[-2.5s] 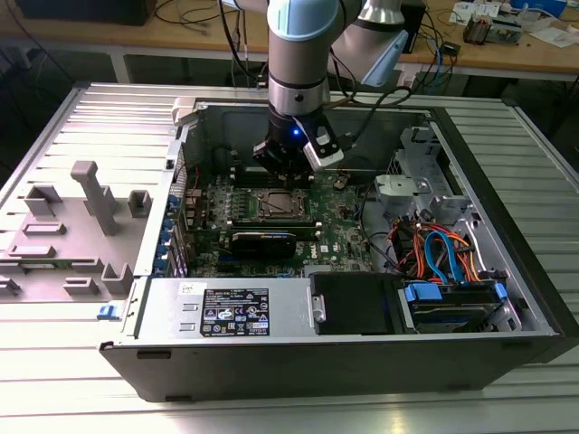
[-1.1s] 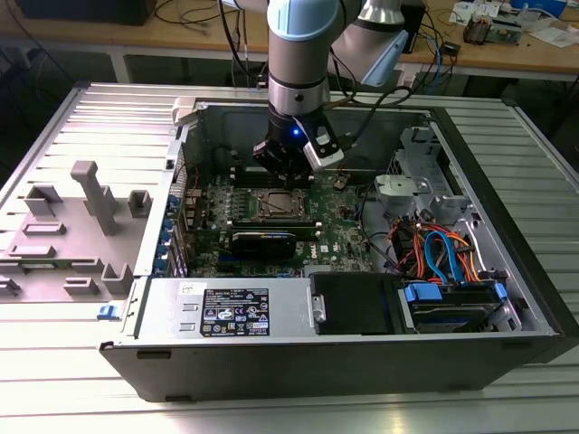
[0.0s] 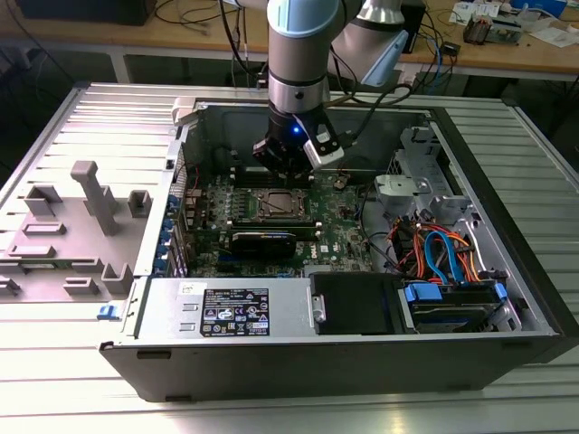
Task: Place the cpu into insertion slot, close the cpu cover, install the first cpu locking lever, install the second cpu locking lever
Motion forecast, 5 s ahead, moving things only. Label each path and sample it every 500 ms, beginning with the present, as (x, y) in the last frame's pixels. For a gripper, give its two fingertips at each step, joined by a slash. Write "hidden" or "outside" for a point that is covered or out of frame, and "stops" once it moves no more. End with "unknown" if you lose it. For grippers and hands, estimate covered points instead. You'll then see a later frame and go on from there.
gripper: (289, 186)/(289, 186) (289, 187)/(289, 187) (289, 189)/(289, 189) (289, 190)/(289, 190) (289, 188)/(289, 188) (290, 187)/(289, 187) (290, 189)/(289, 189) (290, 194)/(290, 194) (290, 196)/(290, 196) (290, 193)/(290, 193) (290, 199)/(290, 199)

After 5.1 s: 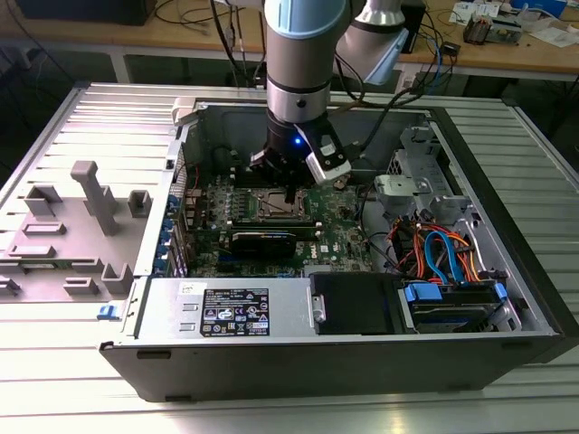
gripper: (290, 200)/(290, 200) (286, 205)/(285, 205) (279, 209)/(279, 209) (278, 209)/(277, 209) (277, 209)/(277, 209) (277, 209)/(277, 209) (273, 210)/(273, 210) stops

